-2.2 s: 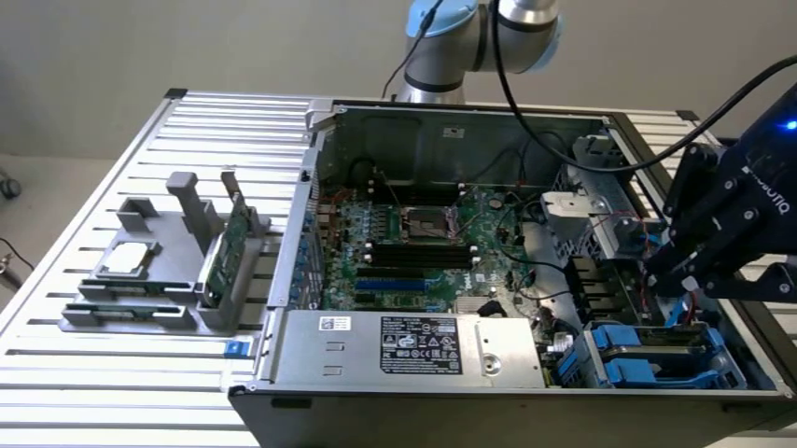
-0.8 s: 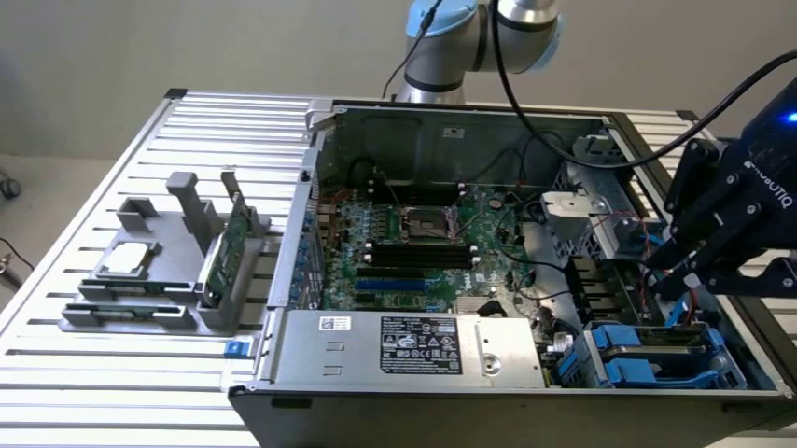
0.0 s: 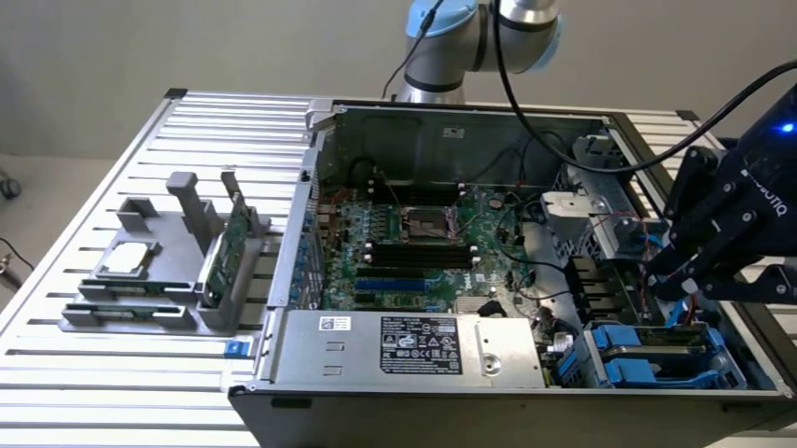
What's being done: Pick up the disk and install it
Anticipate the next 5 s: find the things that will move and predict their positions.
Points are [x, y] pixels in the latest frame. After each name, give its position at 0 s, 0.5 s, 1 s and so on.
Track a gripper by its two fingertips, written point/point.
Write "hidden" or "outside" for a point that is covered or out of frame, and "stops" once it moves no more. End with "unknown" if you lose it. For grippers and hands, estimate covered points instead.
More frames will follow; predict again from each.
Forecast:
gripper: [661, 301]/[652, 278] [662, 303]/[654, 281] [660, 305]/[652, 283] [660, 306]/[652, 284] [658, 301]/[654, 289] [657, 299]/[654, 292] [655, 300]/[653, 294] [655, 305]/[652, 298] [656, 313]/[654, 306] [658, 319]/[655, 312] [658, 322]/[656, 315]

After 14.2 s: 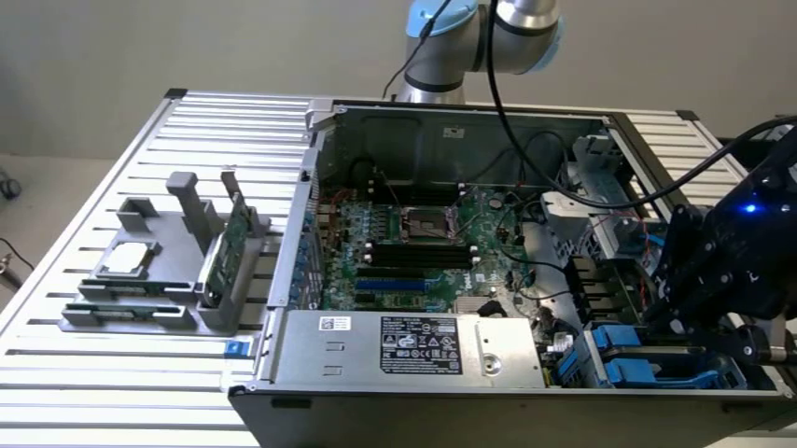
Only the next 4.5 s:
gripper: [654, 332]/[652, 325] [654, 333]/[651, 326] [653, 334]/[651, 327] [654, 336]/[651, 329] [653, 337]/[651, 330] [653, 339]/[651, 331] [652, 340]/[649, 333] [653, 343]/[649, 328] [661, 339]/[653, 316] [651, 333]/[644, 309]

